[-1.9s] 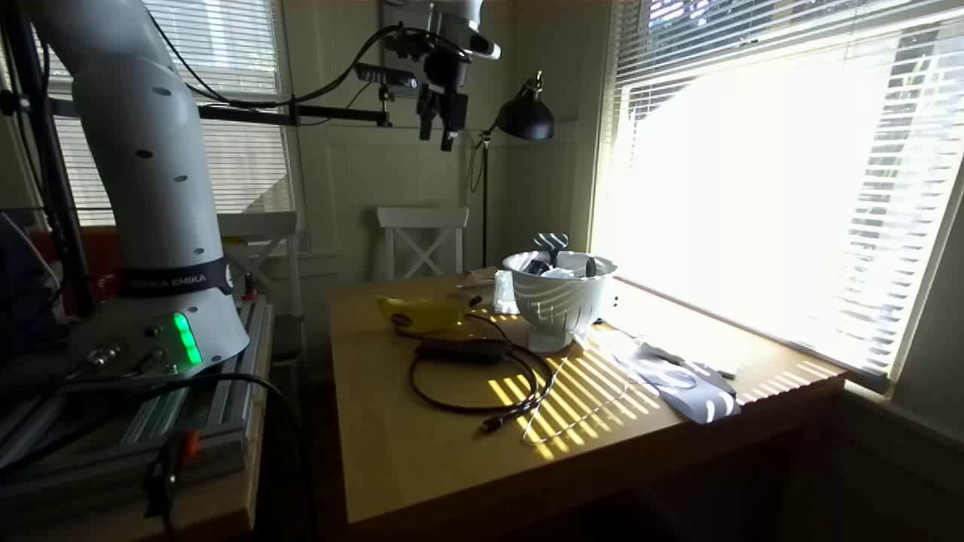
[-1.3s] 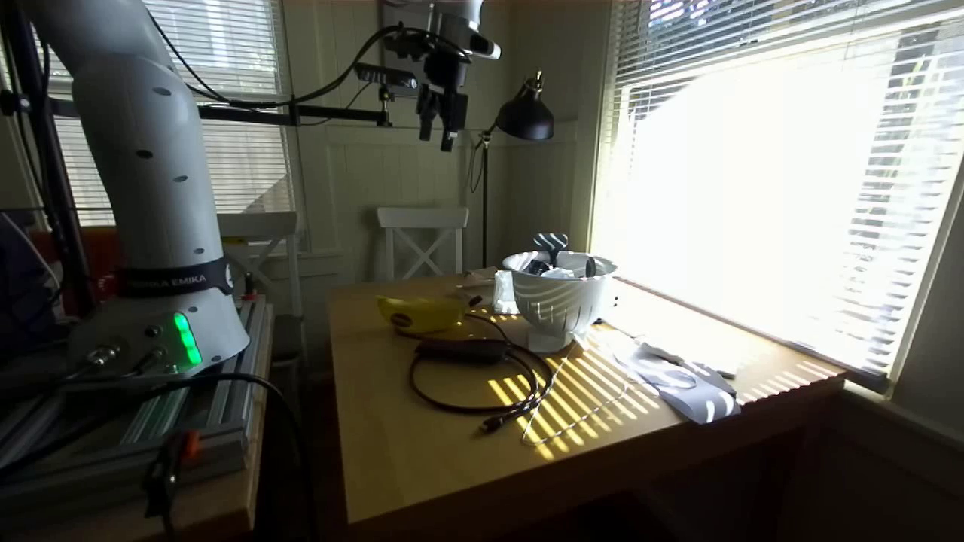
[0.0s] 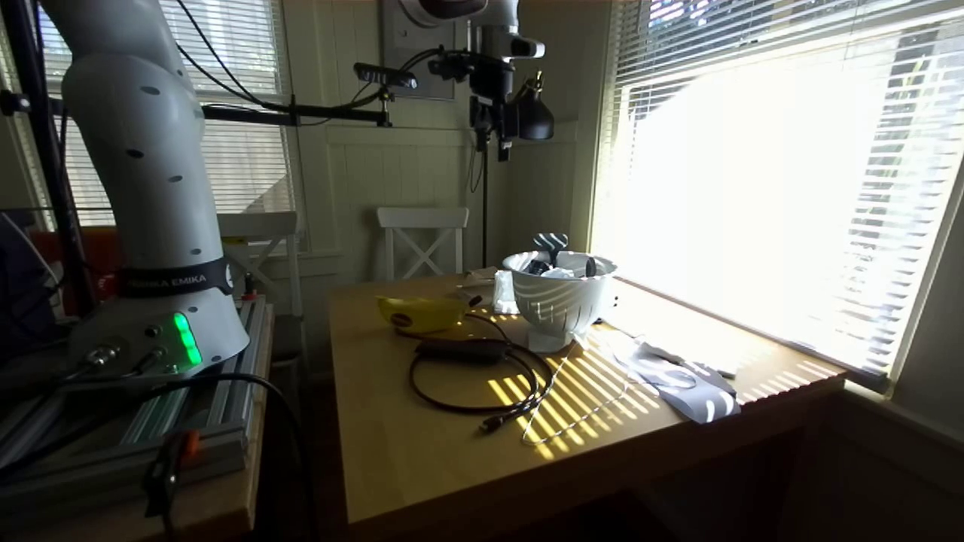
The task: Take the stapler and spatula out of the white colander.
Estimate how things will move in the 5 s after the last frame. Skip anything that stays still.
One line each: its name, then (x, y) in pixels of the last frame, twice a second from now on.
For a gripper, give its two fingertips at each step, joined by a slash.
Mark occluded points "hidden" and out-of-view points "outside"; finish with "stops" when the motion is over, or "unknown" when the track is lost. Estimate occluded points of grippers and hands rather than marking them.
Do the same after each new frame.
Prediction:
gripper: (503, 161)/(483, 152) (543, 202)/(524, 191) (551, 212)/(532, 201) (562, 245)/(544, 235) (569, 277)/(553, 269) (577, 277)/(563, 269) (578, 276)/(563, 268) (578, 273)/(559, 268) (582, 279)/(561, 274) (577, 292)/(555, 287) (580, 292)/(558, 288)

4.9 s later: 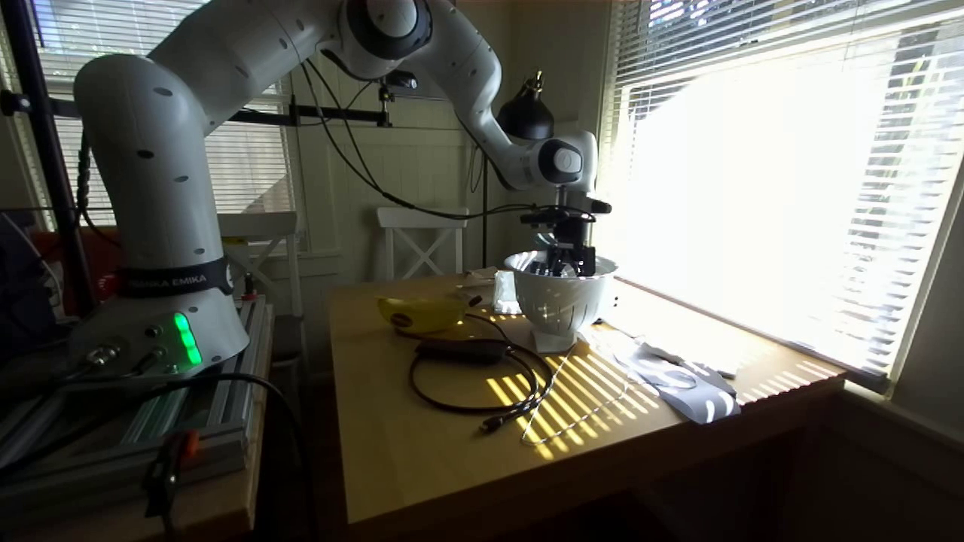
dark stapler: (572, 282) (572, 281) (572, 277) (572, 252) (567, 232) (524, 250) (484, 297) (470, 338) (472, 359) (479, 373) (497, 375)
gripper: (579, 292)/(557, 288) (579, 294)/(566, 291) (585, 281)/(577, 280) (591, 246)/(584, 246) (579, 221)/(573, 220) (536, 241)/(531, 238) (496, 299)/(495, 290) (481, 349)/(483, 336) (480, 364)/(486, 353) (483, 376)/(490, 367) (508, 375)/(512, 366)

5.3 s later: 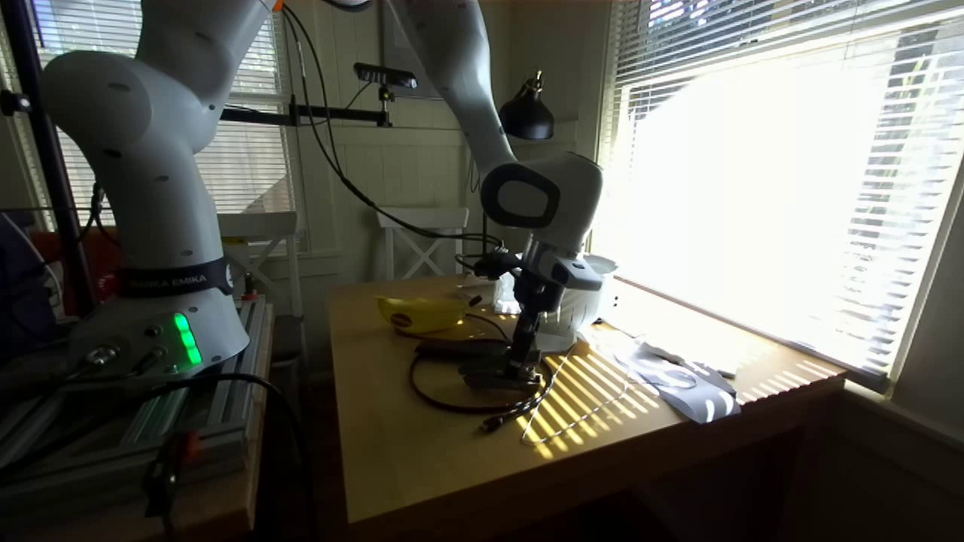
gripper: (511, 376)/(513, 367) (514, 374)/(516, 361) (528, 347)/(529, 327) (550, 281)/(547, 264) (574, 232)/(558, 222) (576, 233)/(558, 225) (562, 244)/(537, 241) (563, 248)/(535, 247) (563, 250)/(528, 254) (567, 254)/(532, 262) (570, 257)/(538, 263)

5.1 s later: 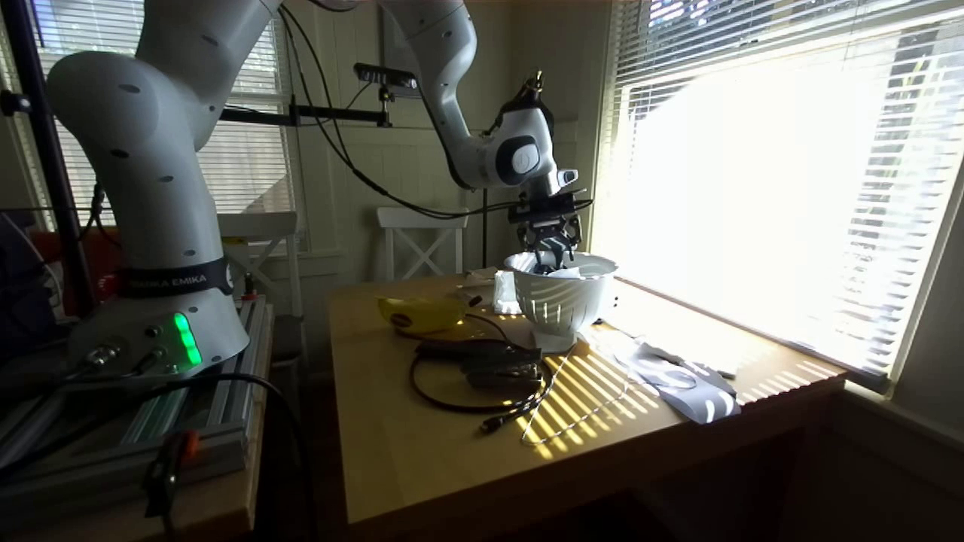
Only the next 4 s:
black spatula with grey handle: (557, 271) (559, 271) (563, 273) (564, 262) (562, 221) (555, 162) (558, 166) (525, 247) (486, 340)
gripper: (571, 258)/(541, 263) (571, 274)/(555, 275) (571, 284)/(557, 284) (572, 276)/(564, 276) (565, 223)/(557, 225) (560, 171)/(552, 174) (566, 174)/(559, 177) (540, 271)/(533, 269) (474, 349)/(470, 343)

